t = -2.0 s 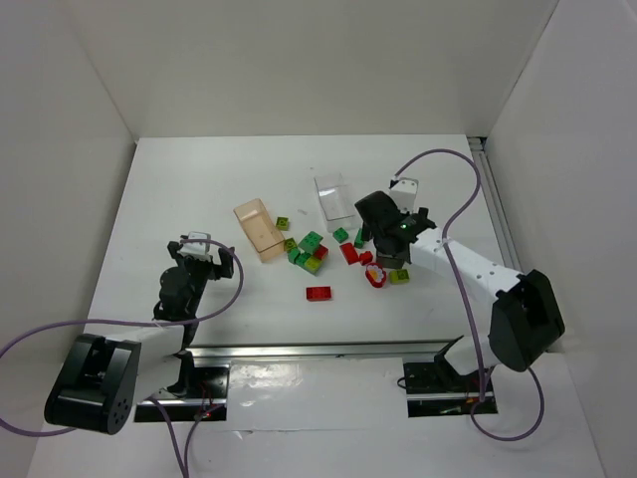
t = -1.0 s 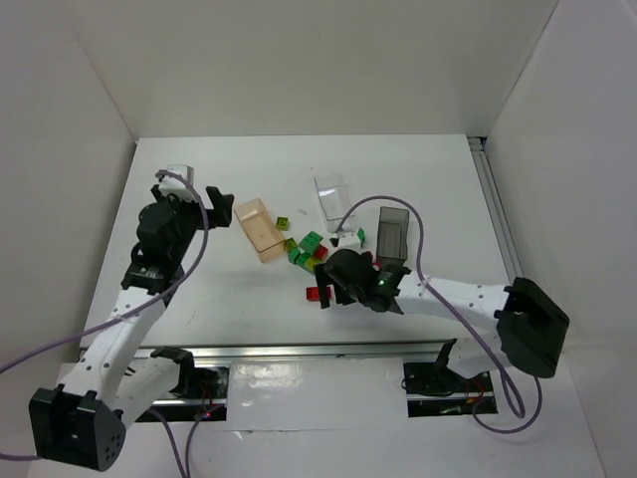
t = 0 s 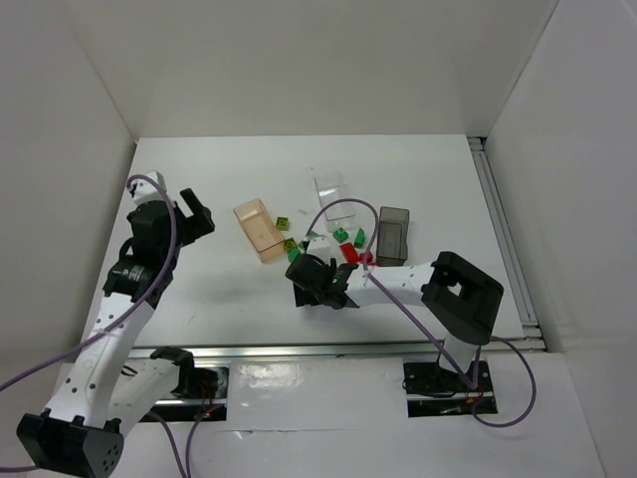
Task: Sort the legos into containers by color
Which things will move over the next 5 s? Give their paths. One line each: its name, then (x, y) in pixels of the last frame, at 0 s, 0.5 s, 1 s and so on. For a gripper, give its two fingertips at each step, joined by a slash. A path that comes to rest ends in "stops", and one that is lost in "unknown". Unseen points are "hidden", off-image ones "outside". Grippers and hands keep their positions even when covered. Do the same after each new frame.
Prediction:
round red flower brick: hidden hidden hidden hidden (375, 275) (375, 275) hidden hidden hidden hidden (392, 228)
robot's left gripper: (172, 224)/(206, 210) (166, 228)/(198, 213) (186, 224)/(219, 213) (193, 220)/(225, 210) stops
robot's right gripper: (301, 295)/(323, 291) (315, 270)/(340, 269) (386, 215)/(409, 222) (383, 213)/(408, 219) (362, 269)/(390, 268) (367, 276)/(384, 274) (375, 235)/(392, 235) (371, 228)/(390, 229) (363, 239)/(369, 240) (358, 248)/(381, 248) (354, 251)/(367, 251)

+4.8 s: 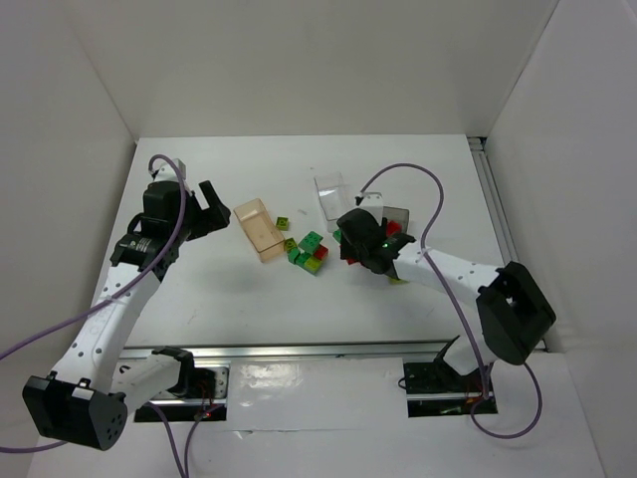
small red brick: hidden hidden (365, 258) hidden (391, 236) hidden hidden hidden (391, 235) (391, 235) hidden
red rectangular brick: (348, 253) (348, 253) (348, 253) (348, 253) (348, 253) (348, 253) hidden hidden (401, 240) hidden hidden
robot's left gripper: (194, 222)/(226, 211) (194, 222)/(226, 211) (194, 222)/(226, 212) (194, 223)/(226, 212) (195, 225)/(226, 214) (195, 227)/(226, 216) (194, 227)/(226, 216) (194, 227)/(226, 216) (196, 231)/(227, 219) (209, 229)/(239, 220) (210, 228)/(241, 220)
robot's right gripper: (349, 246)/(371, 246) (366, 250)/(380, 251) (356, 253)/(381, 253) (364, 255)/(377, 255) (379, 227)/(392, 228) (372, 228)/(397, 231) (342, 259)/(364, 254) (350, 239)/(361, 237) (389, 222)/(409, 226) (390, 238)/(417, 245) (388, 272)/(416, 283)

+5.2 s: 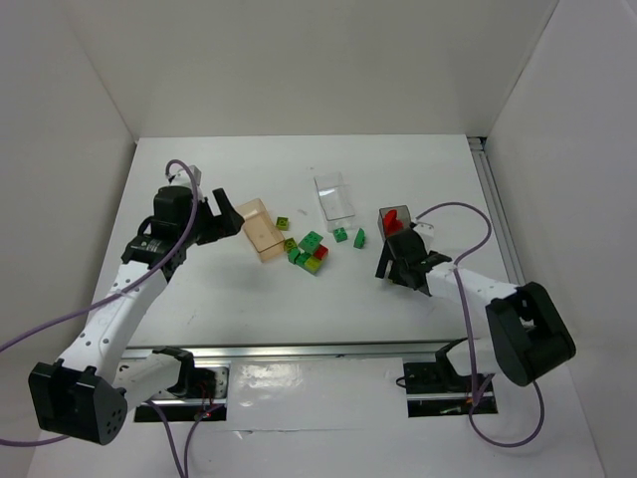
green oblong brick: (359, 238) (359, 238) (359, 238) (359, 238) (359, 238) hidden hidden (318, 206) (256, 213) (267, 239) (267, 239)
robot's left gripper: (210, 227)/(240, 219) (211, 226)/(241, 218) (212, 221)/(243, 214) (208, 213)/(239, 204) (206, 220)/(237, 211) (208, 221)/(239, 213) (211, 224)/(242, 215) (200, 226)/(231, 215) (170, 232)/(202, 213) (174, 232)/(206, 215) (231, 230)/(260, 227)
robot's right gripper: (384, 271)/(413, 280) (369, 271)/(392, 273) (366, 274)/(382, 275) (337, 206)/(353, 207) (339, 206)/(363, 207) (353, 239)/(373, 240) (358, 241)/(366, 242) (316, 212)/(324, 212) (256, 221)/(264, 218) (273, 222)/(296, 215) (344, 223)/(370, 223)

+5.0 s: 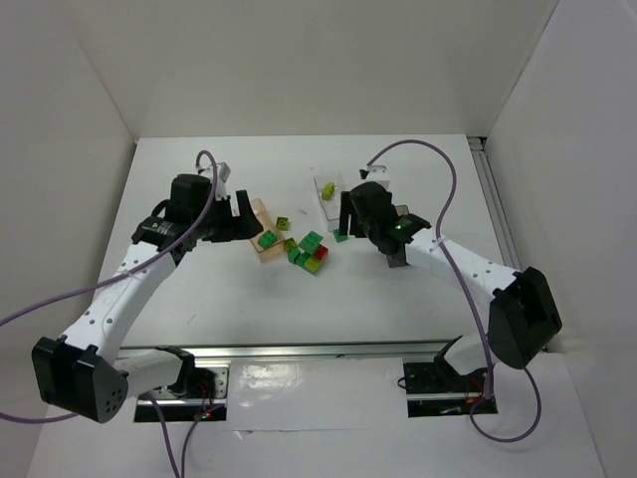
small green square brick: (340, 235) (340, 235) hidden hidden hidden (251, 220) (251, 220) hidden hidden hidden (251, 220)
green, lime and red brick stack: (313, 259) (313, 259) (313, 259) (313, 259) (313, 259) (313, 259) (313, 259) (313, 259) (313, 259) (313, 258) (329, 243)
green brick: (313, 239) (313, 239) (313, 239) (313, 239) (313, 239) (313, 239) (313, 239) (313, 239) (313, 239) (313, 239) (321, 225)
green brick: (308, 246) (308, 246) (308, 246) (308, 246) (308, 246) (308, 246) (308, 246) (308, 246) (308, 246) (308, 245) (318, 231)
robot's left gripper: (230, 229)/(259, 227) (225, 227)/(255, 224) (223, 227)/(253, 224) (209, 230)/(241, 222) (177, 234)/(209, 217) (195, 234)/(226, 225) (283, 239)/(311, 249) (295, 231)/(319, 242) (306, 234)/(321, 242) (308, 240)/(319, 246) (320, 222)/(327, 224)
robot's right gripper: (342, 222)/(368, 222) (338, 244)/(362, 240) (336, 233)/(345, 232) (309, 202)/(320, 200) (252, 224)/(270, 217) (292, 223)/(319, 215) (363, 221)/(393, 224) (371, 227)/(401, 231) (371, 227)/(401, 231) (370, 228)/(400, 232) (357, 240)/(386, 238)

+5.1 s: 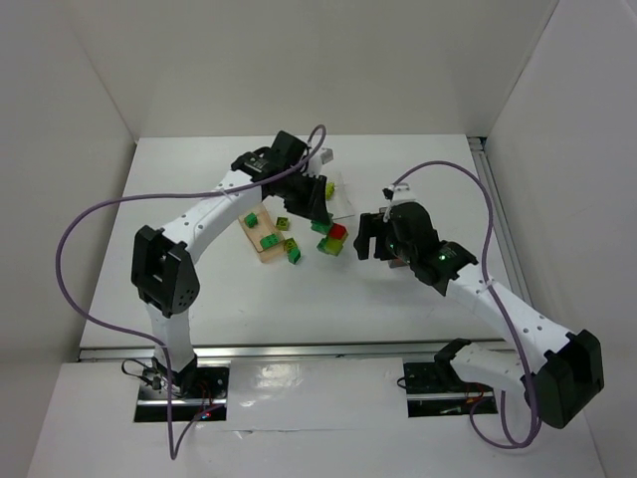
green, lime and red brick stack: (332, 240) (344, 258) (345, 262) (348, 269) (353, 284) stops
green brick: (322, 222) (327, 235) hidden hidden hidden (291, 223) (260, 229) (256, 232) stops
green brick: (320, 228) (329, 241) hidden hidden hidden hidden hidden (324, 246) (324, 256) (321, 266) (322, 263)
robot's left gripper: (319, 221)/(326, 223) (327, 236)/(332, 236) (327, 238)/(331, 237) (325, 237)/(329, 237) (320, 231)/(325, 230) (287, 223)/(294, 222) (251, 221)/(278, 217) (292, 225)/(311, 226) (311, 236)/(315, 247) (322, 249)/(324, 259) (326, 262)/(325, 266)
robot's right gripper: (355, 243)/(384, 239) (334, 263)/(360, 249) (326, 258)/(350, 244) (324, 251)/(340, 241) (326, 249)/(342, 240) (333, 251)/(349, 244) (331, 250)/(348, 243) (322, 249)/(336, 240) (322, 265)/(328, 255) (321, 274)/(325, 265) (323, 274)/(327, 265)

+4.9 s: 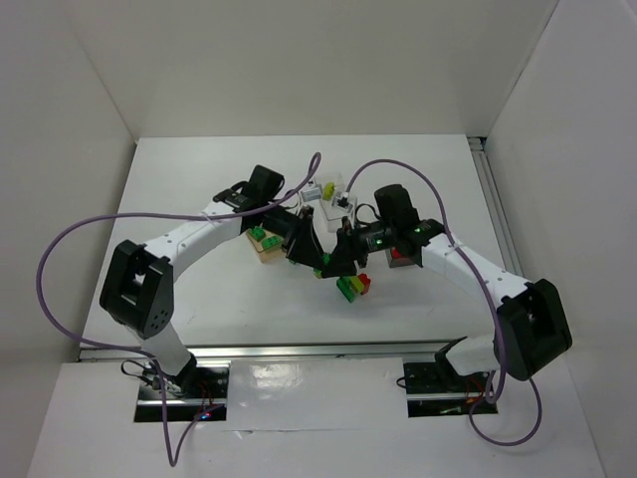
green brick: (321, 265) (322, 256) (283, 217) (257, 232) (256, 236) (256, 236) (248, 238) stops
lime brick: (323, 271) (323, 267) (331, 253) hidden (333, 204) (327, 204) hidden hidden hidden hidden hidden
robot's left gripper: (325, 259)/(325, 267) (323, 255)/(323, 259) (282, 218)/(287, 218) (254, 227)/(263, 225) (246, 233)/(273, 228) (276, 219)/(295, 218) (247, 229)/(265, 227) (221, 218)/(241, 211) (196, 192)/(217, 182) (199, 201)/(220, 191) (200, 213)/(223, 201)
robot's right gripper: (322, 273)/(326, 264) (323, 271)/(327, 262) (329, 255)/(341, 249) (340, 210)/(356, 209) (327, 196)/(352, 195) (340, 204)/(356, 203) (321, 207)/(333, 206) (277, 224)/(301, 216) (268, 228)/(287, 222) (295, 224)/(306, 222) (320, 188)/(343, 188)

